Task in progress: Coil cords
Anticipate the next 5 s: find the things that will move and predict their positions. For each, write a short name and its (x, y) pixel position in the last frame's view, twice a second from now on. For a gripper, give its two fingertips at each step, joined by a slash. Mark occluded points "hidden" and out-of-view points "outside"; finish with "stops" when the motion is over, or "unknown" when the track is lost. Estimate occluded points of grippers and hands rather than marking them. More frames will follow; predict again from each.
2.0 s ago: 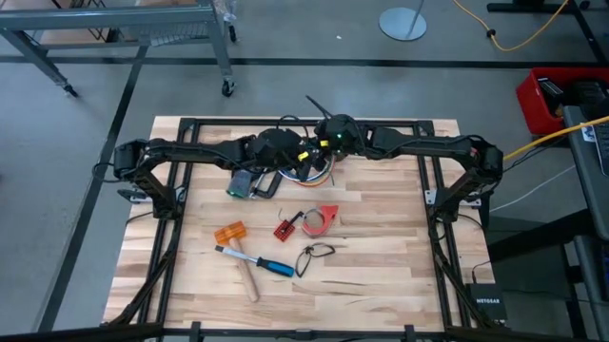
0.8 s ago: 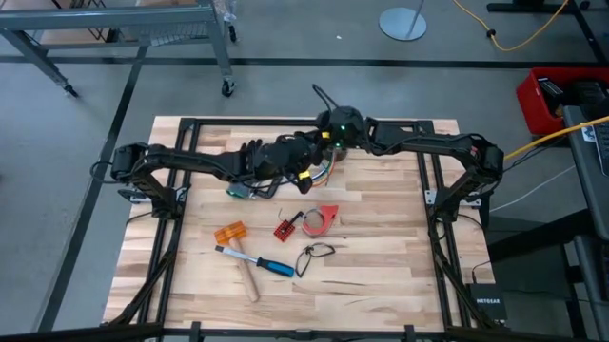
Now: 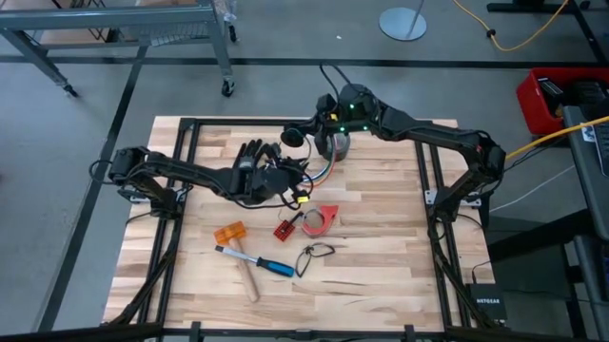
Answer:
round black cord spool with teal trim: (292, 137) (293, 141) (301, 138) (304, 136) (308, 134) (311, 132) (310, 129) (316, 124) (326, 139) stops
robot's left gripper: (306, 159)/(308, 161) (303, 163)/(304, 165) (302, 166)/(303, 168) (304, 169)/(304, 170) (304, 170)/(305, 172) (305, 172)/(308, 177) (308, 173)/(309, 175) (303, 177)/(303, 177) (293, 165)/(293, 165) (305, 166)/(305, 166) (293, 167)/(293, 167)
robot's right gripper: (297, 127)/(297, 127) (297, 131)/(297, 131) (304, 128)/(304, 128) (313, 123)/(313, 123) (314, 122)/(314, 122) (314, 123)/(314, 123) (314, 121)/(314, 121) (317, 112)/(317, 112) (329, 135)/(329, 135) stops

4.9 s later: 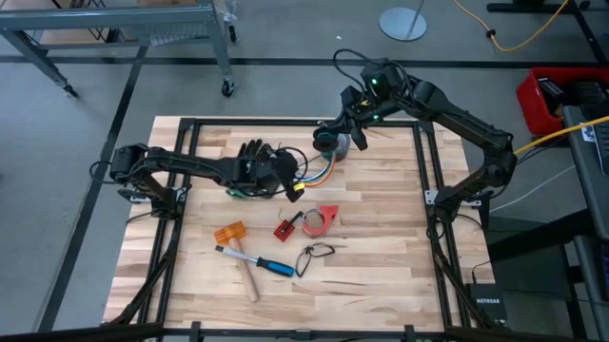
round black cord spool with teal trim: (325, 142) (336, 151) (344, 157) (341, 155) (328, 151) (315, 146) (305, 141) (297, 137) (304, 134) (308, 125) (312, 127)
robot's left gripper: (298, 167)/(298, 167) (292, 168)/(292, 168) (294, 163)/(294, 163) (308, 160)/(308, 160) (322, 161)/(322, 161) (324, 169)/(324, 169) (316, 166)/(316, 166) (314, 163)/(314, 163) (308, 166)/(308, 167) stops
robot's right gripper: (326, 132)/(326, 132) (341, 140)/(341, 140) (344, 157)/(344, 157) (341, 156)/(341, 156) (327, 148)/(327, 148) (315, 142)/(315, 142) (312, 131)/(312, 131) (302, 128)/(302, 128) (312, 120)/(312, 120) (314, 115)/(314, 115) (317, 116)/(317, 116)

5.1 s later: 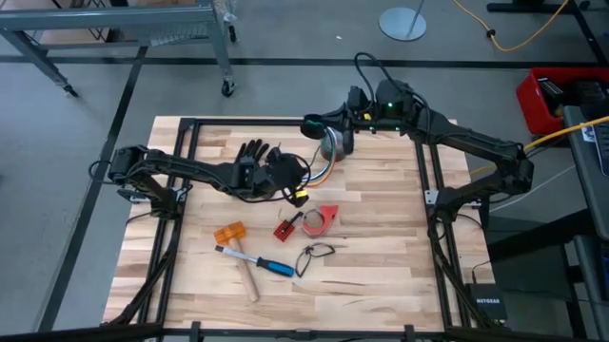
round black cord spool with teal trim: (313, 127) (331, 149) (333, 162) (328, 166) (321, 165) (315, 162) (310, 161) (312, 165) (312, 162) (311, 159) (312, 156)
robot's left gripper: (308, 170)/(308, 170) (298, 167)/(298, 167) (298, 157)/(298, 157) (298, 154)/(298, 154) (299, 155)/(299, 156) (305, 152)/(305, 152) (306, 153)/(306, 153) (304, 155)/(304, 155) (301, 155)/(301, 155) (301, 160)/(301, 160) (309, 152)/(309, 152)
robot's right gripper: (318, 119)/(318, 119) (334, 139)/(334, 139) (334, 153)/(334, 153) (328, 158)/(328, 158) (322, 155)/(322, 155) (316, 154)/(316, 154) (310, 151)/(311, 151) (313, 157)/(313, 157) (326, 158)/(326, 158) (324, 150)/(324, 150) (318, 150)/(318, 150)

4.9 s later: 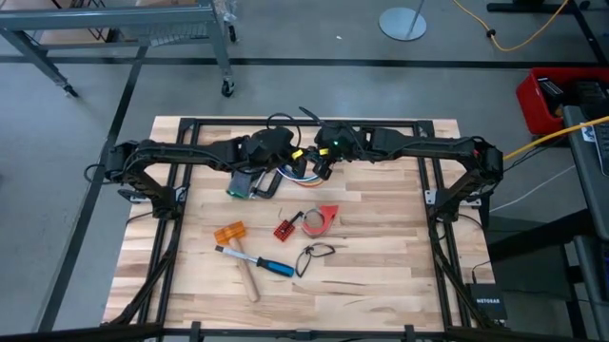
round black cord spool with teal trim: (311, 156) (313, 158) (320, 159) (322, 155) (318, 151) (307, 146) (297, 143) (288, 148) (286, 155) (288, 162) (291, 169)
robot's left gripper: (309, 152)/(309, 153) (306, 146)/(306, 146) (304, 151)/(304, 151) (307, 130)/(307, 130) (313, 151)/(313, 151) (310, 158)/(310, 158) (304, 157)/(304, 157) (298, 158)/(298, 158) (300, 159)/(300, 159) (301, 169)/(301, 169) (301, 177)/(301, 178)
robot's right gripper: (317, 149)/(317, 149) (319, 152)/(319, 152) (325, 136)/(325, 136) (322, 139)/(322, 139) (316, 136)/(316, 136) (310, 134)/(310, 134) (302, 129)/(302, 129) (289, 137)/(290, 137) (287, 144)/(287, 144) (289, 153)/(289, 153) (292, 158)/(292, 158)

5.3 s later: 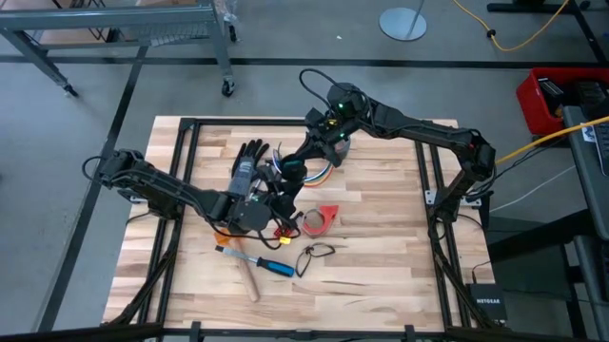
round black cord spool with teal trim: (293, 169) (300, 176) (306, 179) (313, 182) (306, 178) (288, 148) (285, 156) (285, 156) (283, 156) (282, 157) (286, 161)
robot's left gripper: (301, 177)/(302, 180) (300, 182)/(300, 182) (299, 184)/(300, 184) (298, 183)/(299, 185) (290, 180)/(291, 181) (295, 177)/(297, 179) (300, 163)/(305, 170) (301, 154)/(307, 161) (306, 153)/(309, 158) (305, 160)/(306, 161) (303, 169)/(304, 170)
robot's right gripper: (294, 161)/(294, 161) (300, 166)/(300, 166) (306, 170)/(306, 170) (310, 173)/(310, 173) (305, 169)/(305, 169) (291, 141)/(291, 140) (287, 148)/(287, 148) stops

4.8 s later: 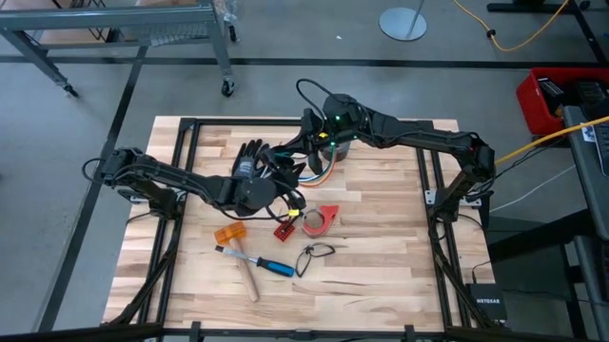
round black cord spool with teal trim: (282, 158) (293, 166) (304, 173) (309, 178) (310, 185) (311, 188) (312, 190) (310, 190) (306, 191) (300, 194) (290, 195)
robot's left gripper: (305, 163)/(305, 163) (302, 181)/(303, 182) (301, 181)/(305, 188) (299, 175)/(302, 181) (304, 175)/(308, 181) (302, 182)/(305, 187) (303, 185)/(304, 186) (304, 185)/(304, 185) (298, 188)/(298, 188) (294, 192)/(294, 192) (285, 192)/(285, 192)
robot's right gripper: (284, 149)/(284, 149) (287, 149)/(287, 149) (305, 165)/(305, 165) (309, 169)/(309, 169) (308, 179)/(308, 179) (309, 182)/(309, 182) (309, 183)/(309, 183) (308, 184)/(308, 183) (308, 180)/(306, 177) (310, 172)/(309, 169) (316, 163)/(315, 160)

